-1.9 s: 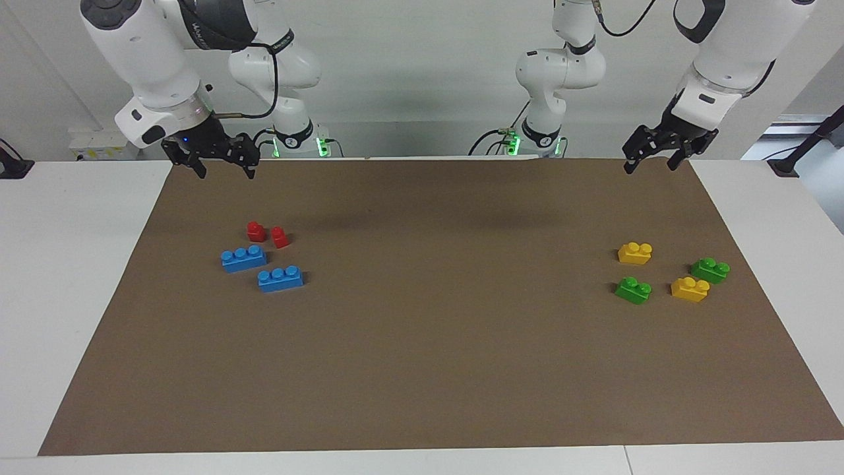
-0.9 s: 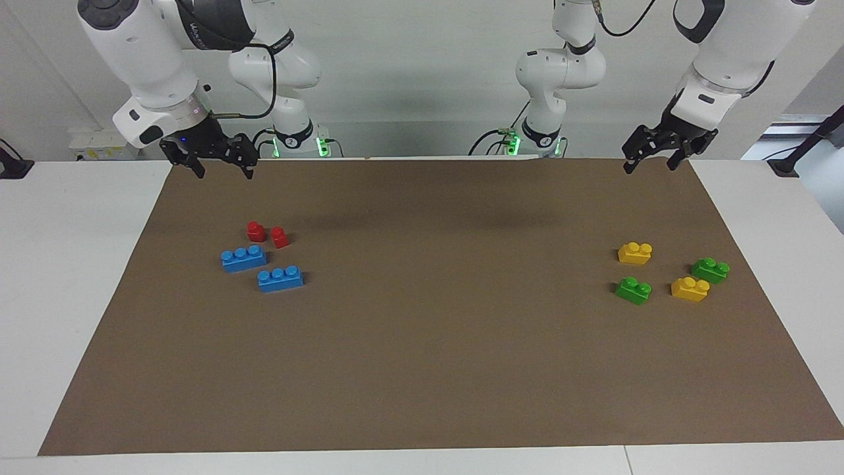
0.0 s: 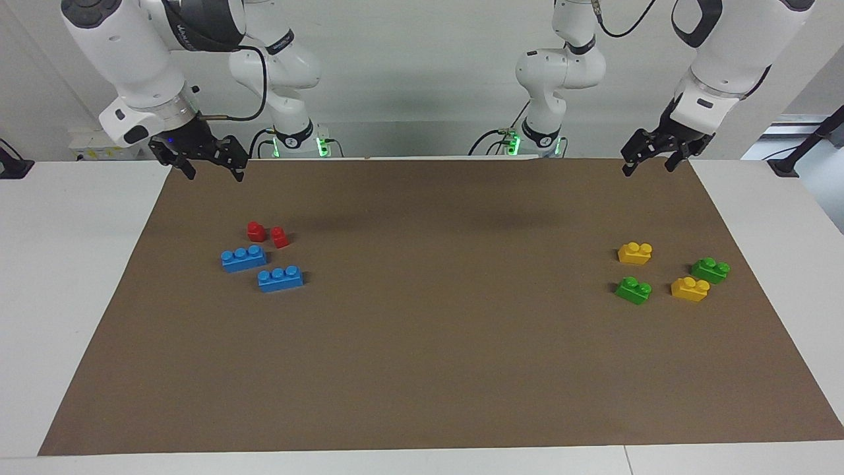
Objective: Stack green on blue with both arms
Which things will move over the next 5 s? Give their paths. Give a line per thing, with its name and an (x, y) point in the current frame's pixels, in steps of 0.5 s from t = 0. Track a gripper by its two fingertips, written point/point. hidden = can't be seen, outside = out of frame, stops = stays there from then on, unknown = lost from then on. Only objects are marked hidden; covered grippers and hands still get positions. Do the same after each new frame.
robot's left gripper: (629, 178)/(664, 169) (629, 203)/(654, 187) (639, 229)/(653, 206) (642, 254)/(650, 228) (653, 277)/(658, 250) (658, 294)/(662, 266) (651, 303)/(653, 274) (643, 305)/(645, 276) (640, 305)/(642, 276) (638, 300)/(640, 286) (640, 300)/(641, 290)
robot's right gripper: (191, 176)/(236, 178) (188, 178)/(232, 181) (180, 182)/(222, 189) (193, 211)/(228, 224) (206, 226)/(237, 241) (223, 237)/(251, 255) (237, 241)/(260, 262) (249, 245)/(263, 272) (249, 251)/(260, 280) (251, 251)/(259, 280) (258, 255)/(263, 285)

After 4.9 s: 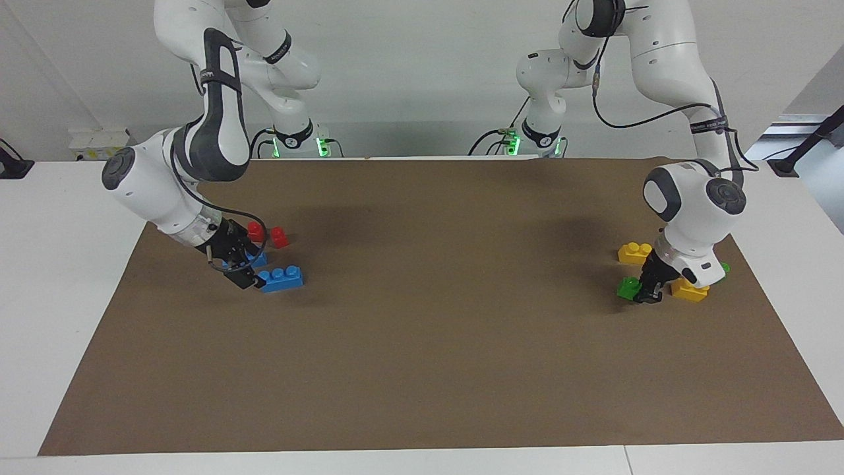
green brick: (634, 289) (634, 283) (608, 256) (559, 241) (543, 238) (542, 237) stops
long blue brick: (280, 278) (280, 278) (280, 278) (280, 278) (280, 278) (280, 278) (282, 281) (290, 272) (330, 259) (374, 247) (422, 240)
robot's left gripper: (639, 300)/(640, 289) (638, 288)/(639, 277) (618, 264)/(616, 252) (570, 251)/(567, 239) (552, 248)/(549, 236) (552, 248)/(549, 236) (552, 248)/(549, 236) (552, 248)/(549, 236) (552, 248)/(549, 236) (552, 248)/(549, 236) (545, 246)/(542, 234)
robot's right gripper: (259, 255)/(263, 285) (259, 256)/(263, 286) (258, 260)/(261, 290) (259, 263)/(261, 293) (260, 268)/(262, 298) (262, 271)/(264, 300) (269, 281)/(271, 300) (272, 276)/(275, 287) (307, 262)/(310, 274) (375, 241)/(378, 253) (416, 234)/(418, 246)

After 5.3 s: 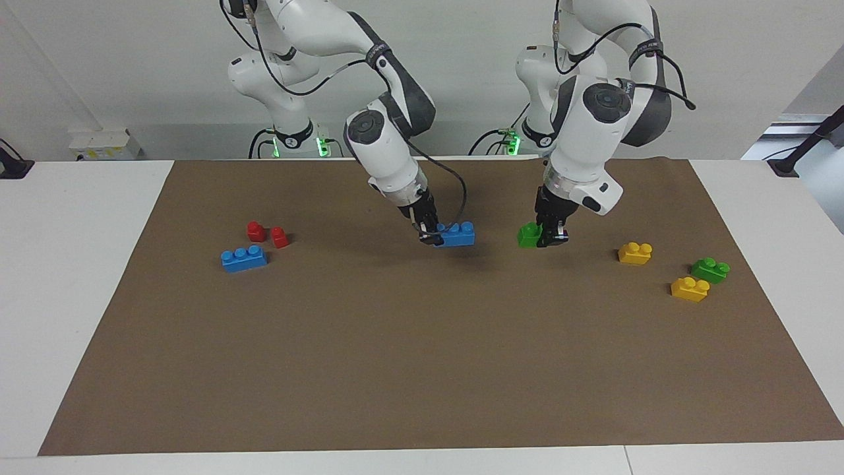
green brick: (533, 235) (524, 233) (513, 230) (495, 223) (482, 218) (469, 218) (466, 223) (464, 225) stops
robot's left gripper: (544, 246)/(540, 234) (535, 244)/(532, 232) (527, 241)/(524, 230) (505, 233)/(502, 222) (485, 229)/(483, 219) (474, 227)/(471, 217) (473, 233)/(470, 224) stops

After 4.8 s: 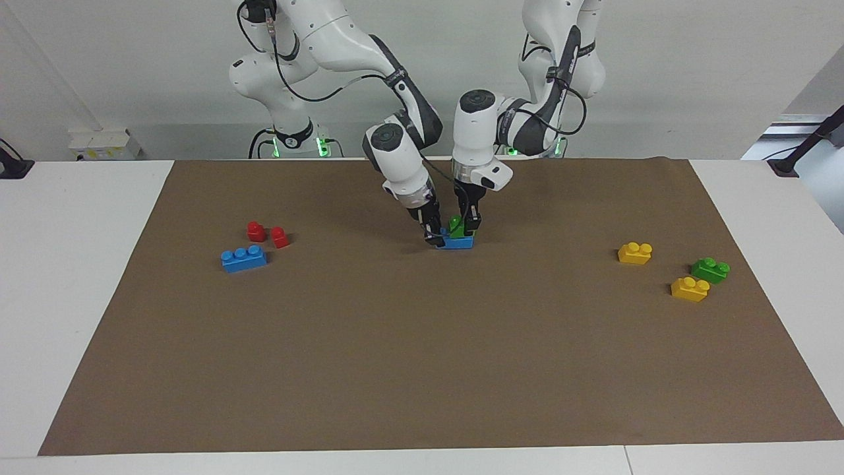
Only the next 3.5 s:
robot's left gripper: (468, 236)/(465, 228) (469, 240)/(462, 218) (473, 238)/(465, 215) (501, 236)/(491, 212) (537, 242)/(527, 217) (572, 247)/(571, 221) (610, 233)/(627, 210) (631, 199)/(667, 190)
robot's right gripper: (442, 237)/(443, 246) (442, 237)/(443, 246) (435, 241)/(434, 255) (422, 242)/(419, 268) (363, 243)/(370, 271) (279, 232)/(307, 247) (217, 202)/(259, 206) (208, 183)/(251, 187)

